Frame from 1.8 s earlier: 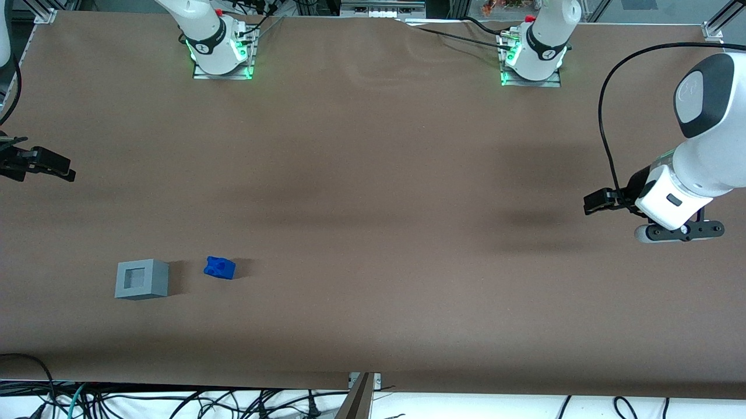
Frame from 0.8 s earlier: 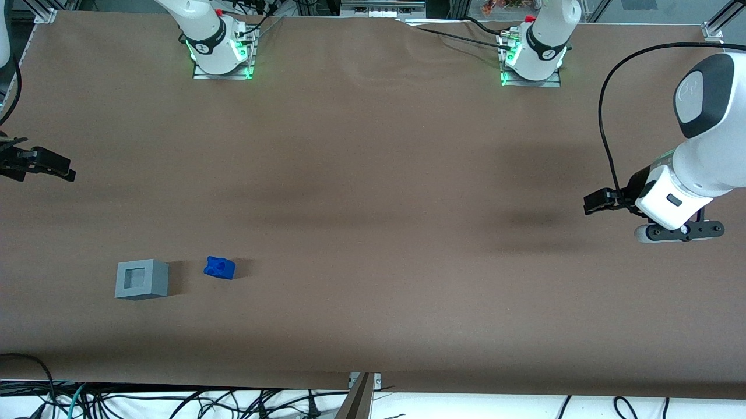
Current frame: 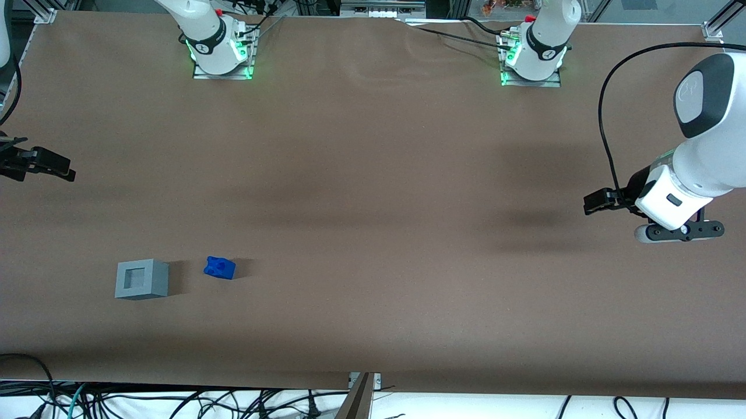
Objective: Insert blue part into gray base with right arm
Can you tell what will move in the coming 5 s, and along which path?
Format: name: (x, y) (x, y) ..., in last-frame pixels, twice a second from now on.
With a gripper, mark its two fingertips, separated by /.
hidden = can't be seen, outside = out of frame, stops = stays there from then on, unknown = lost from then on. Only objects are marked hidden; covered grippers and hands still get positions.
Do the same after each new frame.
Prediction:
blue part: (219, 268) (219, 268) (219, 268) (219, 268) (219, 268) (219, 268) (219, 268) (220, 268) (218, 269) (193, 271) (148, 268)
gripper: (26, 178)/(72, 178) (26, 178)/(72, 178) (45, 184)/(89, 183) (109, 228)/(148, 226) (164, 262)/(199, 263) (188, 267)/(221, 270) (194, 269)/(226, 272) (203, 268)/(234, 270) (211, 270)/(228, 271) (174, 270)/(193, 269) (118, 268)/(138, 264)

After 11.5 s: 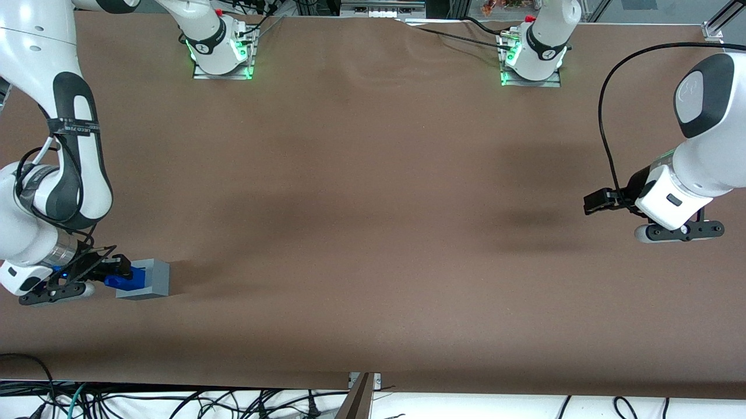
gripper: (113, 281)/(131, 277) (112, 281)/(131, 277) (113, 281)/(131, 277) (113, 281)/(131, 277) (113, 280)/(131, 277) (113, 278)/(131, 274) (113, 278)/(131, 274) (111, 279)/(131, 275) (86, 283)/(122, 274) (58, 239)/(97, 227) (11, 198)/(62, 183)

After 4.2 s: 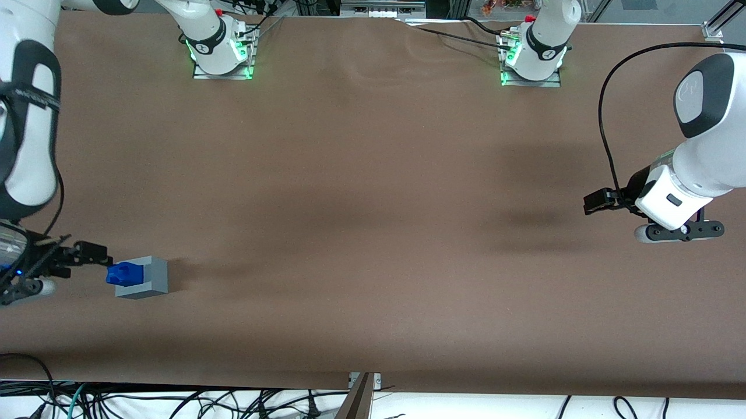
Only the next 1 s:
gripper: (73, 273)/(111, 263) (34, 220)/(80, 206) (21, 181)/(71, 168)

